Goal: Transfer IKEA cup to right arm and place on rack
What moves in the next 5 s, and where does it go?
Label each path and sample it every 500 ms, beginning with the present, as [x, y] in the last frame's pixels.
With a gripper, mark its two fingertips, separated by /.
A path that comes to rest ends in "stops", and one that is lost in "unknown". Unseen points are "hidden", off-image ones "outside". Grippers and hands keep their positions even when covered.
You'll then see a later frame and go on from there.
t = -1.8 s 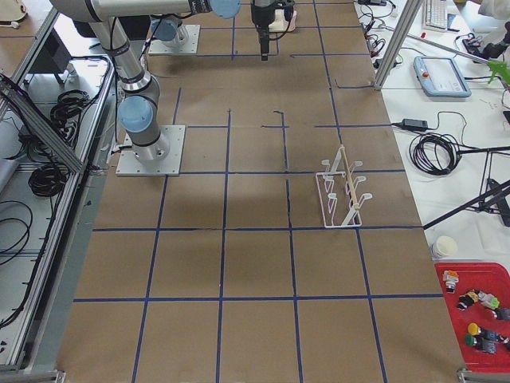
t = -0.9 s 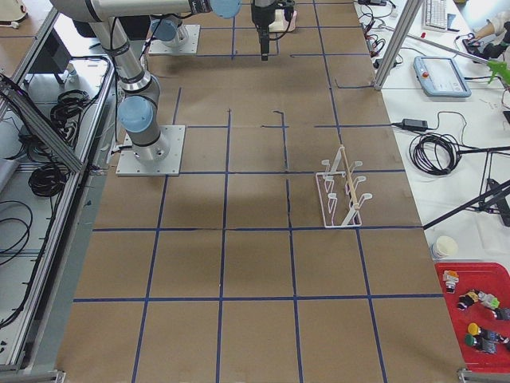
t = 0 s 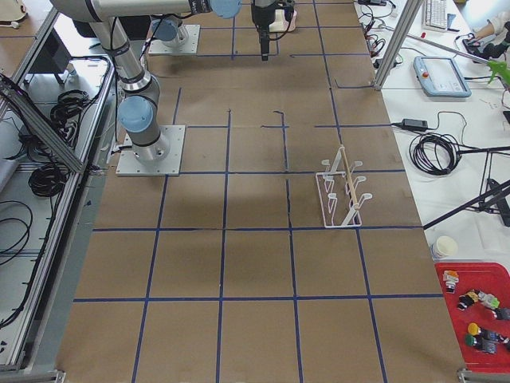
robot's left gripper: outside outside outside outside/[297, 1] [293, 6]/[293, 14] [290, 10]/[291, 18] [289, 14]/[289, 22] [287, 17]/[288, 25] [288, 17]/[289, 25] [289, 21]/[289, 23] [291, 17]/[291, 17]

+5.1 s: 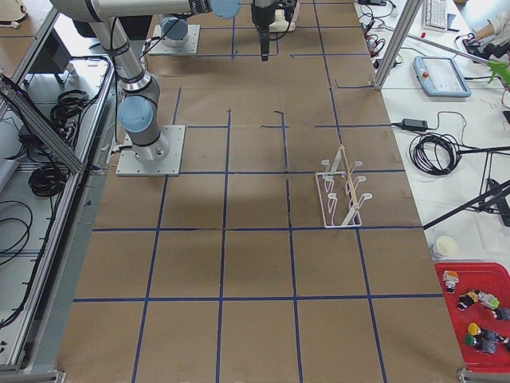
pink cup: [293, 11] hidden hidden [303, 0] [305, 1] [310, 3] [314, 5] [309, 5] [302, 5] [298, 7] [296, 10]
robot's left gripper: [291, 14]/[291, 15] outside outside outside outside [310, 2]/[309, 2] [309, 4]/[309, 4] [304, 2]/[303, 2] [293, 3]/[293, 3] [288, 7]/[287, 7] [285, 11]/[285, 11]
robot's right gripper: [264, 45]/[265, 60] [264, 45]/[265, 60] [264, 45]/[265, 60] [264, 45]/[265, 61] [264, 45]/[265, 61] [264, 45]/[265, 61] [269, 44]/[270, 60] [285, 34]/[286, 55] [296, 28]/[291, 52] [306, 21]/[296, 45] [305, 12]/[296, 36]

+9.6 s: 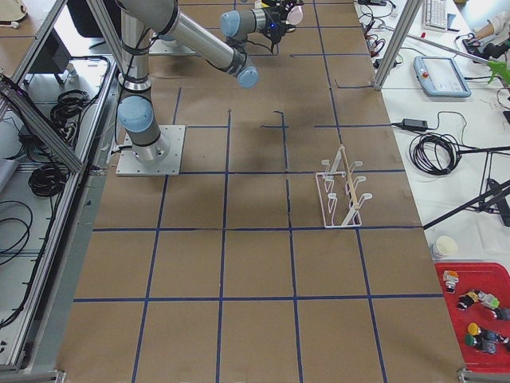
pink cup: [294, 14] [294, 14] [294, 14] [294, 14] [294, 14] [294, 14] [297, 15] [308, 22] [318, 31] [328, 54] [338, 78]
robot's left gripper: [284, 12]/[284, 13] [284, 12]/[284, 12] [284, 12]/[284, 12] [284, 11]/[283, 11] [286, 9]/[281, 10] [292, 4]/[274, 7] outside outside outside outside outside
robot's right gripper: [303, 5]/[295, 25] [303, 5]/[295, 24] [303, 6]/[296, 23] [303, 7]/[297, 22] [303, 7]/[298, 21] [303, 8]/[298, 21] [305, 6]/[300, 20] [316, 6]/[312, 21] [324, 22]/[324, 39] [334, 45]/[336, 61] [346, 69]/[350, 84]

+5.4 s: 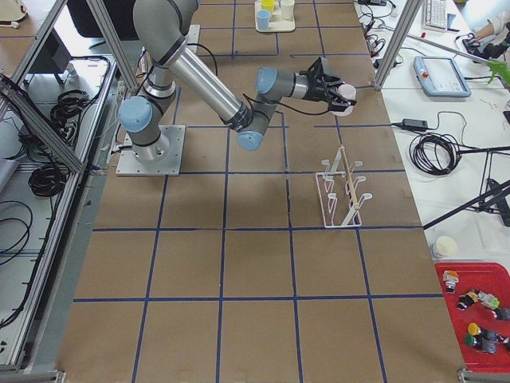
pink cup: [344, 100] [354, 120] [361, 136] [363, 144] [363, 150] [363, 155] [361, 157] [358, 157] [356, 160] [355, 164] [354, 168]
robot's right gripper: [354, 89]/[357, 103] [366, 111]/[370, 124] [371, 129]/[376, 142] [376, 134]/[381, 147] [375, 139]/[380, 152] [373, 145]/[378, 159] [370, 148]/[374, 162] [366, 148]/[370, 162] [365, 145]/[370, 163] [367, 142]/[372, 163] [378, 126]/[385, 146]

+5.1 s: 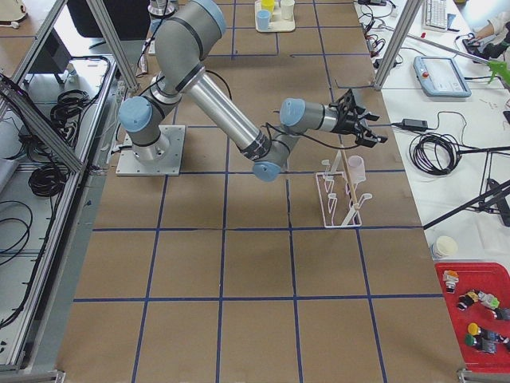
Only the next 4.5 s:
robot's left gripper: outside outside outside outside outside outside/[264, 3] [266, 6]/[267, 15] [264, 16]/[265, 24] [263, 19]/[263, 27] [262, 21]/[262, 28]
robot's right gripper: [379, 118]/[387, 138] [377, 66]/[388, 84] [362, 22]/[376, 37] outside/[362, 9] outside/[355, 1] outside outside outside stops

